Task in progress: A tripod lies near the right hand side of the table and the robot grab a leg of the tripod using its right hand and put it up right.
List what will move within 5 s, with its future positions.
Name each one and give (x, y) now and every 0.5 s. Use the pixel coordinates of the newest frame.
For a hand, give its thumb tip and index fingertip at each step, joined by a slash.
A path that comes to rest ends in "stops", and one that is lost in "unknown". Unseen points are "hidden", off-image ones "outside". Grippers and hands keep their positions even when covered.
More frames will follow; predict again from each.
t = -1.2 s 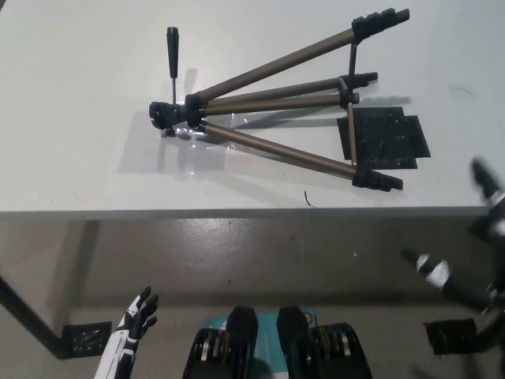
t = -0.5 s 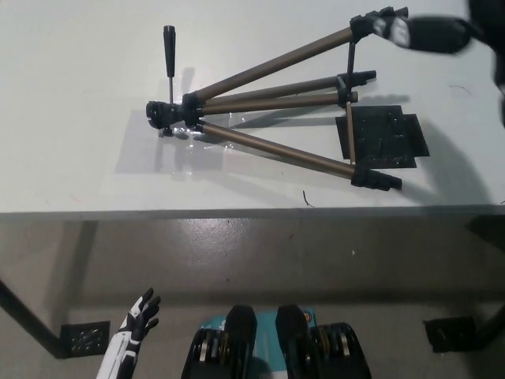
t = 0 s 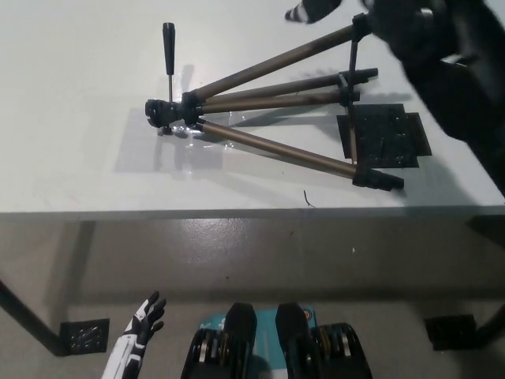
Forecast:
bronze and black tripod: (284, 102) (294, 101) (302, 105) (302, 103) (293, 50) (295, 34) (304, 54) (305, 60) stops
left robot hand: (156, 293)/(164, 301) (159, 296)/(166, 304) (159, 297)/(166, 305) (158, 297)/(166, 306) (160, 298)/(168, 306) (162, 300)/(169, 308) (163, 303)/(169, 310) (163, 300)/(170, 308) (163, 301)/(170, 309) (163, 302)/(170, 310) (163, 305)/(170, 313)
right robot hand: (286, 16)/(316, 0) (306, 63)/(286, 20) (331, 72)/(320, 51) (331, 79)/(322, 55) (348, 29)/(343, 19) (352, 30)/(350, 23) (340, 73)/(337, 59) (336, 83)/(332, 76) (332, 81)/(340, 52) (319, 72)/(356, 26) (328, 26)/(381, 3)

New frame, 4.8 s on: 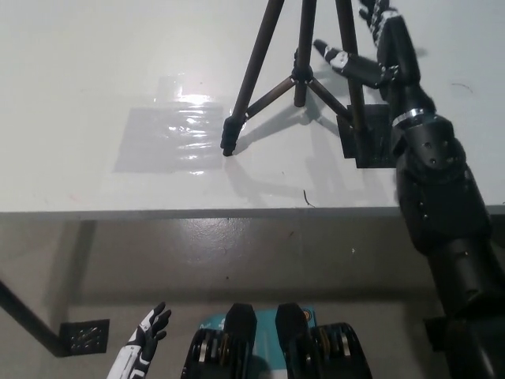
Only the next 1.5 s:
right robot hand: (316, 43)/(361, 8) (354, 70)/(407, 22) (369, 227)/(422, 132) (347, 347)/(409, 248)

